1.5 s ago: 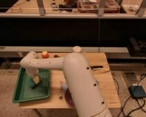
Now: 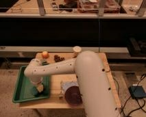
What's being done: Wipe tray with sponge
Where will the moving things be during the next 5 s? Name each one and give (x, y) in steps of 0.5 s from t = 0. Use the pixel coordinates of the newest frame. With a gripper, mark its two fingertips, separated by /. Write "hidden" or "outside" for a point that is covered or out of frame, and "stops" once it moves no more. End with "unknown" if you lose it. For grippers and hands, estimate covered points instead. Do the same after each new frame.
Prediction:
teal sponge: (36, 91) (33, 88) (30, 86) (31, 79) (35, 78) (39, 81) (36, 89) (32, 94) (25, 88) (32, 82) (41, 80)
robot's right gripper: (36, 87)/(36, 86) (30, 86)/(30, 85) (30, 83)/(29, 82) (30, 76)/(29, 75) (35, 74)/(35, 74) (40, 76)/(39, 75) (37, 85)/(37, 84) (33, 90)/(33, 89) (26, 84)/(25, 84) (32, 78)/(31, 77) (42, 76)/(41, 76)

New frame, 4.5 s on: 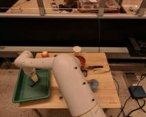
teal sponge: (32, 82) (41, 80) (38, 90) (35, 86) (32, 82) (32, 79) (41, 82) (37, 89) (34, 91) (33, 85) (40, 81)
green tray: (33, 83) (33, 84) (34, 84) (34, 84) (34, 84) (34, 84) (35, 84) (36, 84) stops
robot's right gripper: (32, 78)/(31, 77) (42, 76)/(41, 76) (39, 85)/(39, 84) (31, 90)/(30, 89) (27, 82)/(27, 82) (34, 75)/(33, 75) (44, 77)/(44, 77) (41, 83)/(41, 83) (30, 90)/(29, 89) (31, 82)/(31, 82) (40, 77)/(39, 76)

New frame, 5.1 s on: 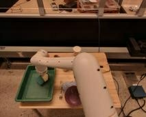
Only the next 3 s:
teal sponge: (42, 80) (38, 88) (35, 95) (30, 90) (34, 83) (39, 83) (42, 86)
robot's right gripper: (42, 77)/(41, 76) (41, 84)/(41, 83) (35, 91)/(35, 90) (28, 87)/(27, 87) (33, 78)/(33, 78) (41, 77)/(41, 77) (40, 87)/(40, 86)

